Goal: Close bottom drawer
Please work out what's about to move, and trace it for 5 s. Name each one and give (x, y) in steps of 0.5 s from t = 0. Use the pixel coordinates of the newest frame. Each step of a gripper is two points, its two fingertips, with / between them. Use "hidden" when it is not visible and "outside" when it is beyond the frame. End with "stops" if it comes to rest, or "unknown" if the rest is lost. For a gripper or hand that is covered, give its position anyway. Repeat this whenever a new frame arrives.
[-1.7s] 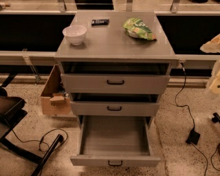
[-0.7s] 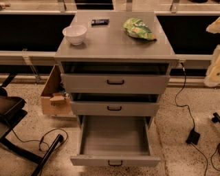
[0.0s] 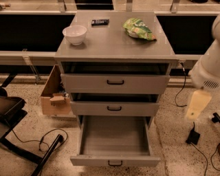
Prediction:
robot gripper: (189, 119)/(188, 109) (180, 142)/(179, 131) (174, 151)/(173, 140) (165, 158)/(165, 148) (149, 175)/(149, 170) (144, 175)/(144, 173) (139, 175)/(139, 175) (137, 175)/(137, 175) (138, 175)/(138, 175) (128, 175)/(128, 175) (122, 175)/(123, 175)

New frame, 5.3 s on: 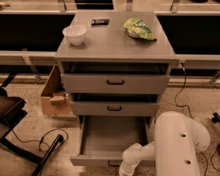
grey drawer with black handle: (115, 141) (115, 139) (115, 136) (115, 133) (115, 127) (115, 126) (115, 124) (115, 122) (115, 119) (115, 116) (114, 115)
robot gripper: (120, 175)/(120, 175) (118, 175)/(119, 173) (118, 173)/(119, 166) (118, 168)/(119, 162) (118, 157)/(119, 151) (117, 154)/(118, 149) (117, 153)/(119, 147) (117, 149)/(118, 144) (117, 147)/(118, 141) (117, 145)/(118, 139) (117, 144)/(119, 138)

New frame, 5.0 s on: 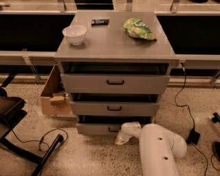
robot gripper: (117, 144)/(119, 138) (118, 141)/(119, 135) (118, 138)/(119, 133) (118, 139)/(119, 133) (118, 143)/(119, 133) (119, 147)/(120, 131) (119, 146)/(120, 131) (118, 142)/(119, 132) (120, 141)/(122, 134) (127, 139)/(128, 133) (135, 140)/(137, 134)

